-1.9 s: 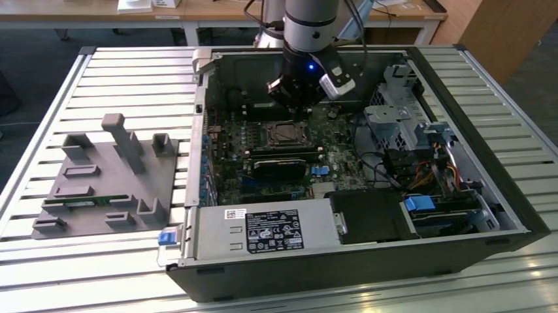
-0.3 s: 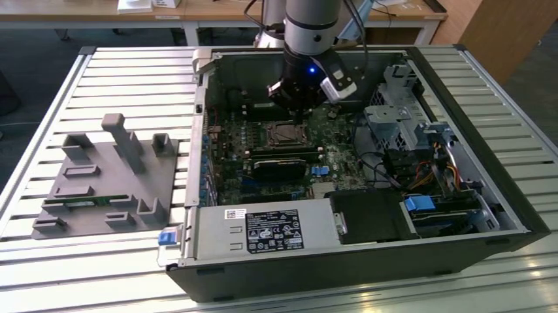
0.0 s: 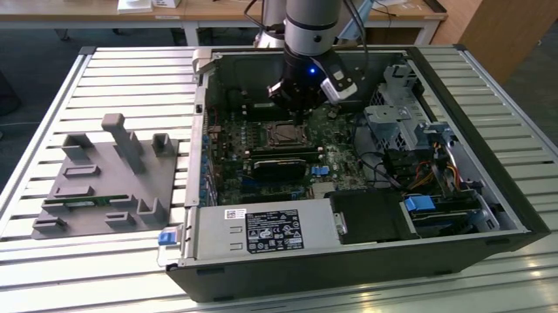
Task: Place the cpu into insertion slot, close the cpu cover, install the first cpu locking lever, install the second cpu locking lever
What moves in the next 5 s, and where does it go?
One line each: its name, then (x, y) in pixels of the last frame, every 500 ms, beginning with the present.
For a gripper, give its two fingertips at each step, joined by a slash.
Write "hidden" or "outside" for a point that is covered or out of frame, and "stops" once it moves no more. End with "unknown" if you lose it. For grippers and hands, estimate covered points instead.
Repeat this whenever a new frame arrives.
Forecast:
gripper: (297, 127)/(297, 128) (297, 129)/(297, 129) (298, 132)/(298, 132) (298, 134)/(298, 135) (299, 137)/(299, 137) (299, 138)/(298, 138) (297, 142)/(297, 142) (289, 143)/(289, 143) (283, 144)/(283, 144) stops

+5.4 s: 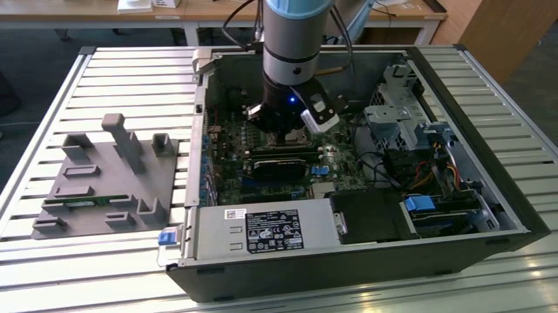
gripper: (280, 146)/(280, 146) (278, 147)/(278, 147) (278, 149)/(278, 149) (278, 150)/(277, 150) (275, 149)/(275, 149) (274, 150)/(273, 150) stops

